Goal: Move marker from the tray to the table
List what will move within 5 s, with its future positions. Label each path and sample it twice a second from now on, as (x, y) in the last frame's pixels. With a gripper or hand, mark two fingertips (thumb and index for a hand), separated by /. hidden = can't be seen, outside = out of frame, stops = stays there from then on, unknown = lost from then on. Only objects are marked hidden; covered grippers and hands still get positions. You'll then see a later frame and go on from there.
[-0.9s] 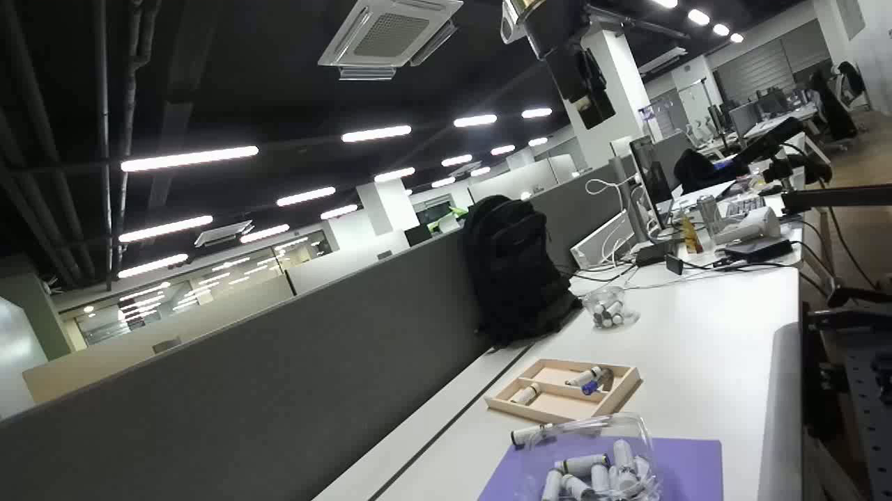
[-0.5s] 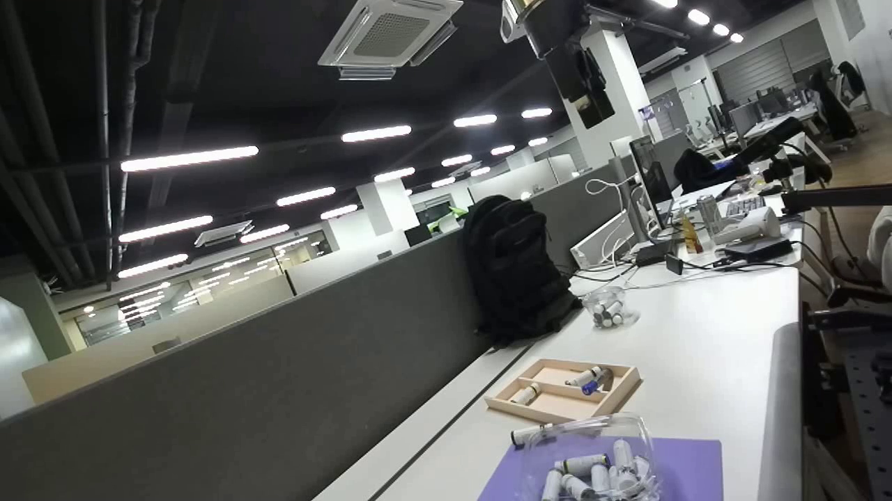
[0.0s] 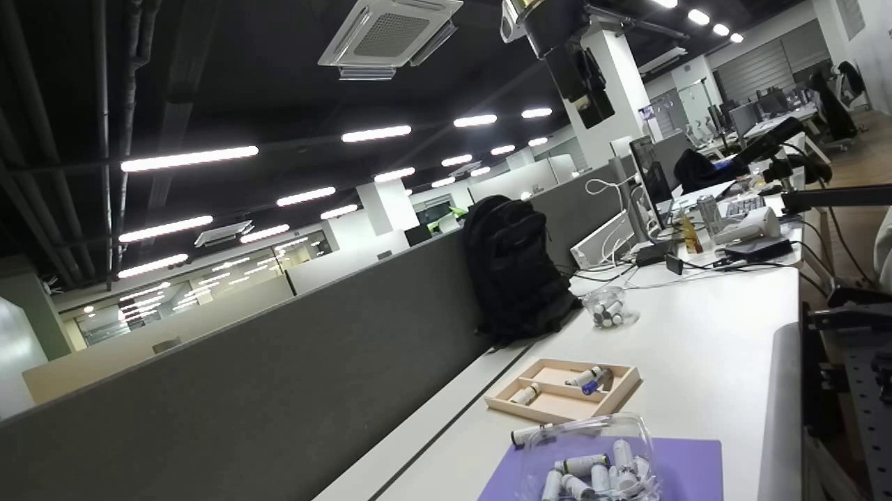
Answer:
black robot gripper: (590, 128)/(610, 117) (566, 144)/(587, 131) (527, 205)/(553, 198) (546, 266)/(574, 255) (540, 276)/(574, 266) (545, 303)/(586, 289) (553, 338)/(598, 323) (559, 362)/(607, 349) (569, 377)/(613, 365) (580, 386)/(610, 377) (585, 388)/(597, 384)
human hand: outside (879, 135)/(860, 147) outside (864, 141)/(845, 156) (869, 141)/(850, 156) outside outside outside outside (871, 207)/(854, 216) outside

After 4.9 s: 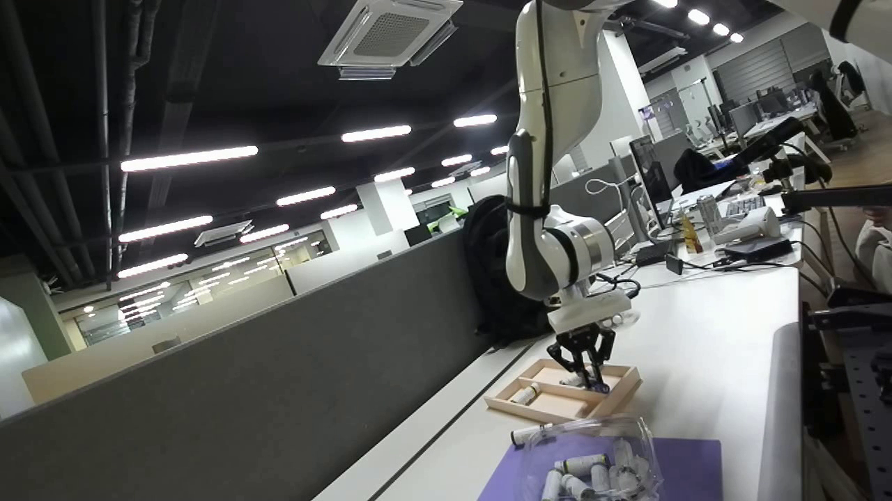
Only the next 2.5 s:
marker with blue cap: (595, 384) (572, 382) (549, 380) (556, 400) (559, 427) (562, 452)
black robot gripper: (588, 388)/(601, 384) (565, 386)/(576, 381) (542, 384)/(551, 377) (549, 405)/(556, 395) (544, 412)/(561, 390) (539, 417)/(566, 385)

